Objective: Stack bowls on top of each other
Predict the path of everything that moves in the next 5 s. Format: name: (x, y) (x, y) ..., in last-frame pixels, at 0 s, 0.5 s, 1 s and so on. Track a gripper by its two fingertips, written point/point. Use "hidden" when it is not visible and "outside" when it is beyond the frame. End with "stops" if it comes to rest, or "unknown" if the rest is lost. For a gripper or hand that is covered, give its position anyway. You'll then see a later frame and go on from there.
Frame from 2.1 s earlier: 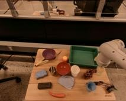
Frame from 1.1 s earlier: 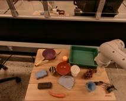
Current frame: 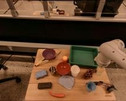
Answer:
robot's right gripper: (98, 74)/(95, 60) (98, 74)/(95, 60) (98, 74)/(95, 60) (98, 74)/(95, 60) (98, 74)/(95, 60) (98, 74)/(95, 60) (98, 74)/(95, 60) (98, 74)/(95, 60) (97, 75)/(93, 61) (94, 78)/(90, 63) (89, 82)/(84, 66)

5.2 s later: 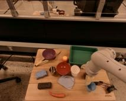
robot's right gripper: (87, 83)/(82, 67) (79, 85)/(73, 69) (74, 89)/(68, 73) (69, 91)/(63, 75) (67, 89)/(61, 74) (65, 87)/(60, 72) (65, 85)/(60, 71) (64, 83)/(60, 69) (64, 80)/(60, 67) (63, 79)/(60, 66) (64, 77)/(61, 66)

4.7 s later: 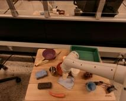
red bowl: (63, 69) (63, 68) (63, 67) (63, 67) (62, 67) (60, 66) (55, 64) (52, 63) (50, 60) (49, 58) (48, 56)
robot's right gripper: (63, 78)/(60, 66) (63, 76)/(61, 68) (63, 72)/(63, 71) (64, 72)/(63, 72) (63, 72)/(62, 71) (61, 72)/(60, 71) (56, 70)/(56, 69) (53, 68)/(52, 68) (51, 65)/(51, 65) (50, 64)/(49, 63) (48, 62)/(48, 62)

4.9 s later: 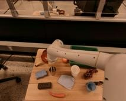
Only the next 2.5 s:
red bowl: (48, 56) (46, 55) (45, 52) (47, 52) (48, 53) (49, 53)
robot's right gripper: (48, 63)/(48, 62) (47, 60)/(47, 60) (46, 58)/(46, 57) (46, 55)/(46, 55) (49, 56)/(48, 55) (51, 58)/(50, 56)

